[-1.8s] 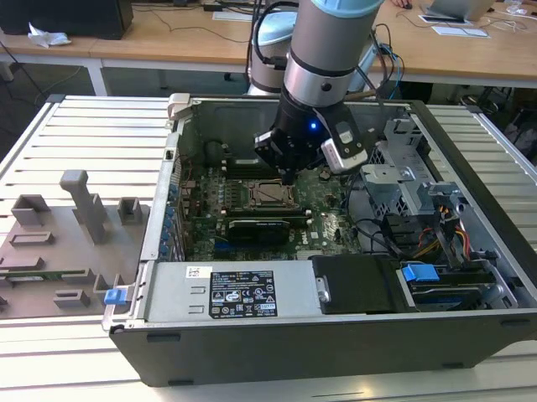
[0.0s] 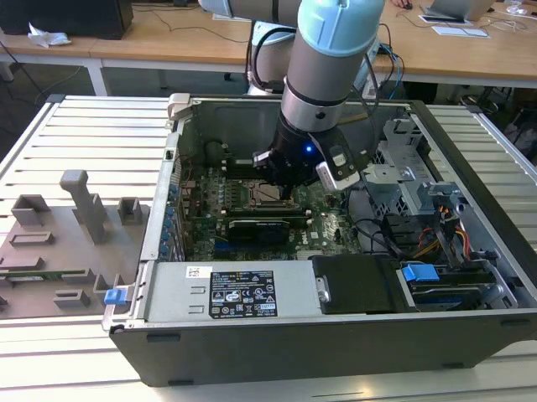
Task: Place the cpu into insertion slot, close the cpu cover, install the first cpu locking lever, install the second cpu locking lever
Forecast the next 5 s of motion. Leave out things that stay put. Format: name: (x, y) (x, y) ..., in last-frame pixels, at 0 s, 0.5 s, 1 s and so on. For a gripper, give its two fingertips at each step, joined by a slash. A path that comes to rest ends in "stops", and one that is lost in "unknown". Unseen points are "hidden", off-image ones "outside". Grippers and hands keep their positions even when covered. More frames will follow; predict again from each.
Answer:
metal cpu locking lever: (269, 196) (269, 197) (269, 202) (268, 204) stops
gripper: (285, 197)/(284, 197) (283, 200)/(283, 200) (273, 201)/(273, 201) (265, 206)/(264, 206) (256, 208)/(255, 208) (251, 209)/(250, 209) (246, 209)/(246, 209) (245, 207)/(245, 207) stops

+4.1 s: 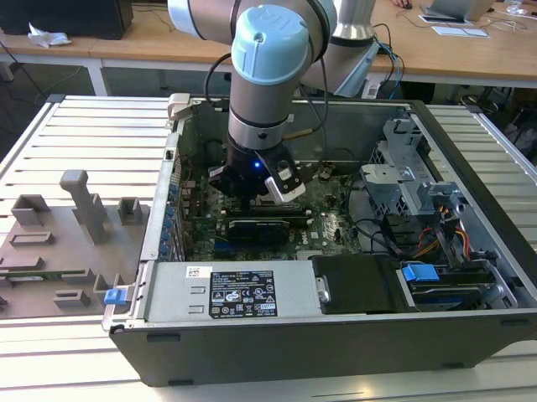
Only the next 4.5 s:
gripper: (245, 206)/(245, 206) (245, 208)/(244, 208) (246, 203)/(245, 203) (257, 201)/(257, 201) (267, 200)/(267, 200) (271, 198)/(271, 198) (273, 194)/(273, 194) (274, 185)/(274, 185) (275, 178)/(275, 178) (276, 169)/(275, 169)

